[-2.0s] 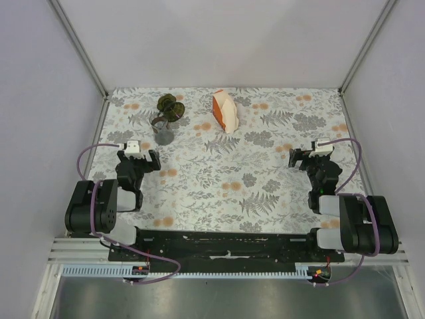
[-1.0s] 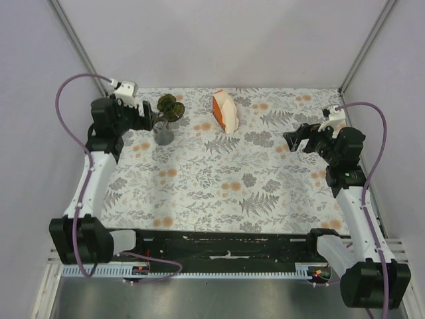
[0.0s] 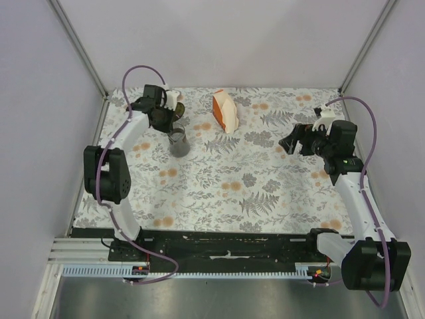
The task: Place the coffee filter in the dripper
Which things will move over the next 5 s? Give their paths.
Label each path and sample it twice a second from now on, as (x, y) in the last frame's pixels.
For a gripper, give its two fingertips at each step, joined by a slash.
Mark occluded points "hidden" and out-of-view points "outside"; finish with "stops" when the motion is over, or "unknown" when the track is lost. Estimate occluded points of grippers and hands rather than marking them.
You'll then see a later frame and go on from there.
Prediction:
glass carafe: (179, 142) (213, 167) stops
dark green dripper: (171, 108) (171, 108) (171, 108) (172, 108) (178, 109) (185, 109) (194, 125) (201, 143) (210, 147) (213, 153) (212, 153)
robot's left gripper: (173, 131)/(173, 131) (211, 155)/(211, 155) (202, 128)/(215, 140) (163, 104)/(178, 113) (166, 107)/(168, 108) (173, 109)/(173, 109) (192, 133)/(192, 133) (191, 141)/(191, 141) (170, 127)/(187, 137) (167, 129)/(184, 139) (167, 129)/(184, 139)
robot's right gripper: (280, 142)/(298, 141) (278, 144)/(295, 142) (277, 143)/(295, 142) (277, 142)/(295, 141) (276, 142)/(293, 140) (269, 141)/(287, 136) (211, 131)/(228, 111) (208, 133)/(209, 132) (219, 143)/(219, 143) stops

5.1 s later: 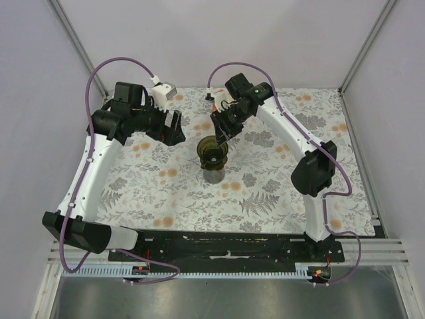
white paper coffee filter: hidden (229, 114) (229, 114) (229, 114) (230, 114) (235, 108) (235, 108) (219, 137) (217, 139) (198, 131) (166, 116)
robot's left gripper: (167, 129)/(184, 138) (166, 129)/(183, 139) (163, 129)/(182, 139) (163, 129)/(181, 139) (163, 129)/(181, 138) (162, 128)/(180, 138) (172, 119)/(186, 132) (197, 131)/(205, 156) (209, 149)/(209, 149) (188, 124)/(188, 124) (158, 117)/(158, 117)
robot's right gripper: (216, 146)/(221, 143) (223, 121)/(230, 117) (230, 113)/(237, 113) (231, 116)/(237, 118) (231, 120)/(231, 120) (236, 112)/(236, 112) (242, 113)/(242, 113) (227, 146)/(227, 146) (223, 150)/(223, 150) (225, 142)/(234, 124) (218, 133)/(222, 125)

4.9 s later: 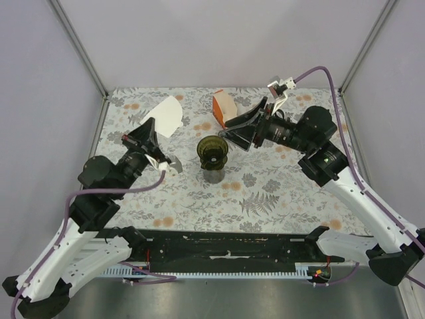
white paper coffee filter: (165, 116) (176, 116) (174, 116) (175, 118) (177, 118) (195, 116) (199, 117) (200, 119) (199, 121) stops
robot's left gripper: (156, 118)/(156, 118) (166, 116)/(166, 116) (164, 117)/(164, 117) (166, 119)/(166, 119) (169, 123)/(171, 126) (173, 105)/(182, 128) (189, 131)/(201, 156) (197, 133)/(206, 152) (204, 143)/(204, 143) stops
robot's right gripper: (219, 133)/(225, 123) (200, 138)/(202, 133) (196, 140)/(196, 135) (190, 134)/(190, 130) (189, 131)/(189, 131) (211, 128)/(211, 128) (206, 134)/(206, 134) (202, 134)/(202, 134) (200, 135)/(201, 133) (212, 141)/(213, 135) (211, 142)/(212, 138)

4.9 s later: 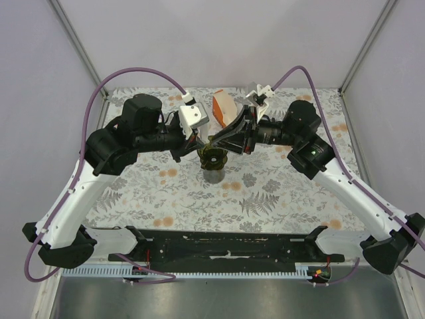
white paper coffee filter: (201, 123) (201, 123) (201, 123) (201, 123) (201, 123) (201, 123) (201, 123) (201, 123) (202, 123) (206, 125) (211, 127)
robot's left gripper: (204, 145)/(204, 145) (204, 145)/(204, 145) (204, 145)/(204, 145) (204, 145)/(204, 145) (204, 145)/(204, 145) (204, 145)/(204, 145) (204, 146)/(204, 146) (204, 146)/(204, 146) (204, 146)/(204, 146) (204, 146)/(204, 146) (200, 138)/(206, 151)

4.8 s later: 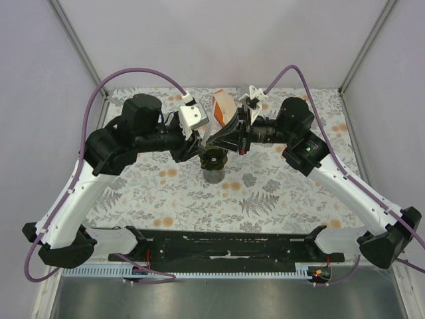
white paper coffee filter: (209, 126) (216, 129) (220, 132) (224, 133) (223, 137) (221, 143) (220, 155) (222, 158) (221, 152) (220, 144) (261, 191)
robot's left gripper: (202, 141)/(206, 150) (197, 135)/(205, 152) (204, 140)/(208, 149) (207, 145)/(207, 145) (204, 141)/(209, 150) (201, 140)/(207, 154) (197, 143)/(201, 159) (200, 148)/(203, 173) (205, 136)/(211, 161) (208, 128)/(217, 151) (211, 130)/(218, 151)
robot's right gripper: (207, 141)/(207, 141) (209, 144)/(209, 144) (209, 146)/(209, 146) (211, 144)/(211, 144) (212, 145)/(212, 145) (212, 149)/(212, 149) (215, 159)/(215, 159) (223, 163)/(223, 163) (222, 154)/(222, 154) (221, 146)/(221, 146) (218, 143)/(218, 143)

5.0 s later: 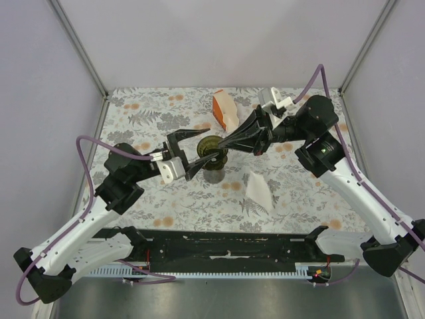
white paper coffee filter: (259, 191) (307, 192) (317, 193) (315, 190) (297, 165) (268, 138) (252, 138) (238, 137) (229, 135) (225, 129) (222, 127)
robot's left gripper: (211, 130)/(218, 152) (199, 122)/(213, 142) (178, 121)/(197, 140) (176, 121)/(196, 139) (176, 118)/(196, 136) (193, 128)/(207, 149) (209, 126)/(217, 153) (220, 120)/(223, 148) (224, 140)/(225, 144) (217, 141)/(217, 141) (215, 141)/(215, 141)
robot's right gripper: (218, 143)/(218, 143) (244, 127)/(257, 119) (293, 157)/(315, 165) (309, 182)/(326, 196) (301, 172)/(301, 172) (259, 129)/(259, 129) (246, 140)/(246, 140) (235, 135)/(235, 135) (227, 138)/(227, 138) (233, 137)/(235, 111) (234, 125)/(235, 120)

